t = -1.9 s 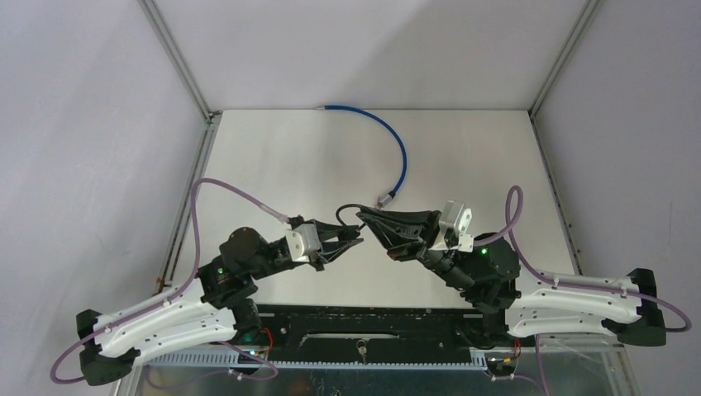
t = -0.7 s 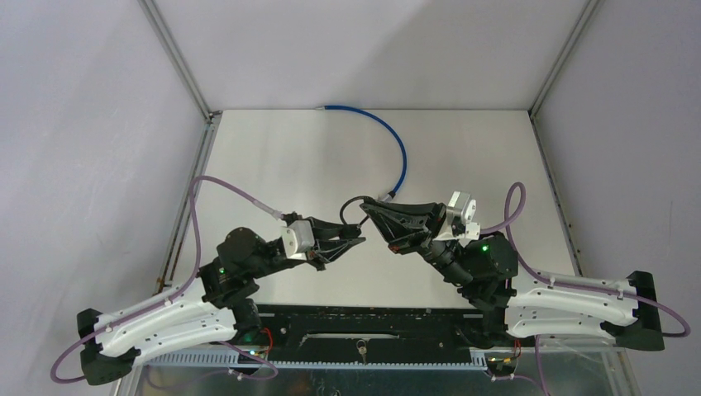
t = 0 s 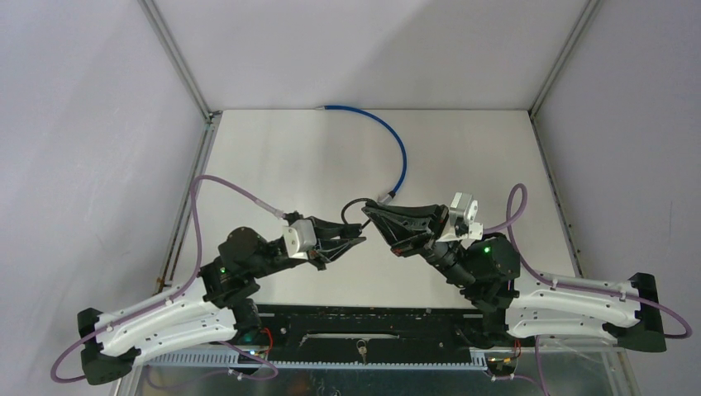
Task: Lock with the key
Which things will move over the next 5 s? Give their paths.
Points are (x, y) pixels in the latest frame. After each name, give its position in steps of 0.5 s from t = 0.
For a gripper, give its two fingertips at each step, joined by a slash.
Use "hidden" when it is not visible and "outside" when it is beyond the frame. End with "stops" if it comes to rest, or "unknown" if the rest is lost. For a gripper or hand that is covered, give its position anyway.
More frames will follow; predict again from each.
robot's right gripper: (365, 204)/(366, 204) (366, 207)/(366, 207) (364, 208)/(364, 208) (366, 205)/(367, 205) (369, 205)/(369, 204) (368, 207)/(368, 206) (363, 214)/(363, 213) (362, 215)/(362, 215) (366, 221)/(366, 221) stops

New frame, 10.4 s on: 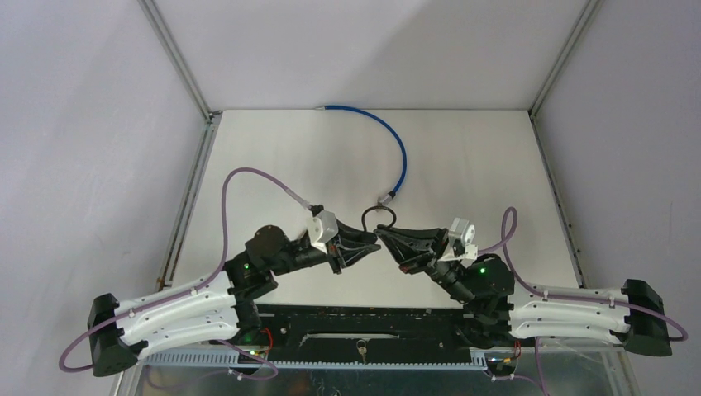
black cable lock: (377, 224) (377, 224) (377, 227) (378, 235) (380, 242) (382, 243) (374, 229) (374, 242) (377, 247) (379, 246) (383, 246)
robot's left gripper: (378, 237)/(380, 243) (379, 239)/(381, 245) (379, 238)/(381, 244) (379, 245)/(381, 251) (380, 251)/(381, 256) (382, 251)/(383, 257) (377, 242)/(379, 248) (379, 253)/(380, 260) (381, 257)/(381, 264) stops
robot's right gripper: (374, 229)/(374, 228) (377, 231)/(377, 231) (372, 231)/(372, 231) (374, 241)/(374, 241) (376, 249)/(376, 249) (378, 252)/(379, 248) (383, 269)/(387, 253) (389, 246)/(393, 229) (386, 262)/(387, 247) (384, 250)/(384, 250) (385, 253)/(386, 244)

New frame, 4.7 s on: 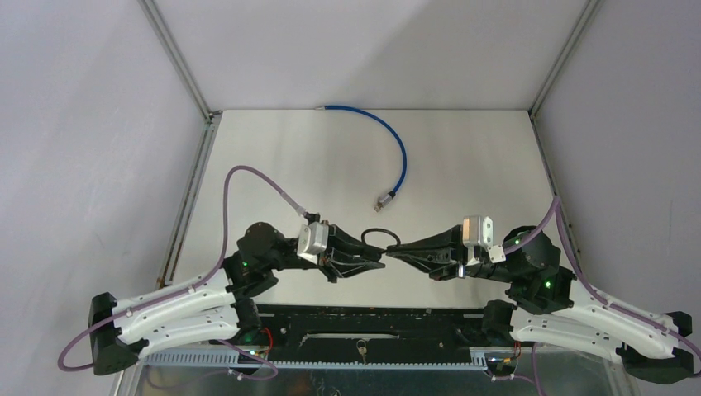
black cable lock: (379, 245) (383, 247) (381, 243) (365, 225) (332, 194) (309, 171) (316, 172) (318, 173) (326, 179) (350, 202) (374, 224)
robot's left gripper: (385, 255)/(385, 262) (386, 256)/(386, 262) (388, 252)/(388, 259) (386, 243)/(387, 249) (364, 206)/(366, 210) (340, 189)/(341, 192) (350, 195)/(350, 199) (350, 197)/(350, 200) (354, 201)/(355, 205) (366, 224)/(368, 230) (382, 247)/(382, 253)
robot's right gripper: (385, 249)/(385, 249) (386, 251)/(387, 247) (381, 241)/(381, 241) (381, 234)/(382, 232) (382, 231)/(388, 218) (358, 222)/(362, 212) (344, 223)/(349, 212) (339, 218)/(346, 208) (346, 219)/(356, 204) (400, 201)/(412, 176) (380, 223)/(383, 203)

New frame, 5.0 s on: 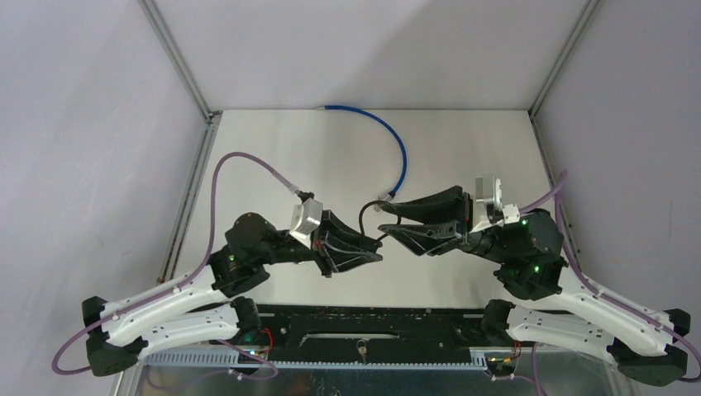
black cable lock: (376, 226) (376, 226) (378, 225) (380, 234) (380, 232) (361, 217) (317, 184) (305, 177) (310, 181) (315, 185) (317, 188)
small silver key: hidden (365, 252) (372, 251) hidden hidden (362, 250) (341, 225) (336, 221) (340, 225) (344, 229) (347, 233)
robot's left gripper: (382, 247)/(382, 253) (382, 238)/(382, 263) (382, 231)/(383, 263) (379, 233)/(380, 255) (384, 240)/(384, 253) (384, 244)/(384, 249) (350, 205)/(351, 209) (347, 199)/(348, 203) (352, 205)/(352, 210) (351, 208)/(350, 213) (350, 210)/(349, 215)
robot's right gripper: (380, 222)/(383, 206) (382, 213)/(382, 213) (386, 213)/(386, 213) (387, 221)/(387, 221) (385, 221)/(385, 221) (385, 222)/(386, 216) (397, 219)/(402, 203) (349, 225)/(352, 215) (355, 212)/(358, 204) (349, 217)/(352, 206) (347, 225)/(350, 211)

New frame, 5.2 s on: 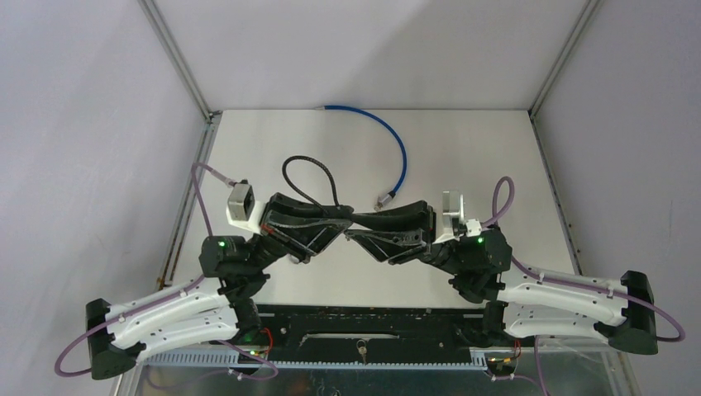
black cable lock: (318, 188) (321, 190) (322, 193) (322, 195) (322, 195) (323, 196) (324, 193) (322, 184) (325, 185) (332, 195) (335, 206)
small silver key: (347, 234) (349, 235) (350, 237) (350, 239) (351, 240) (351, 242) (350, 239) (349, 230) (351, 228) (355, 237) (354, 248)
robot's left gripper: (351, 212)/(351, 217) (355, 215)/(354, 220) (355, 216)/(354, 221) (354, 219)/(353, 225) (355, 220)/(353, 225) (355, 222)/(354, 227) (357, 219)/(356, 224) (357, 207)/(356, 212) (357, 204)/(357, 209) (361, 218)/(360, 223) (363, 229)/(362, 235)
robot's right gripper: (346, 228)/(348, 216) (343, 231)/(344, 221) (342, 233)/(344, 219) (343, 242)/(343, 228) (348, 243)/(348, 229) (349, 236)/(349, 231) (350, 232)/(351, 227) (348, 220)/(348, 220) (347, 222)/(352, 216) (379, 207)/(386, 197) (369, 233)/(370, 218)

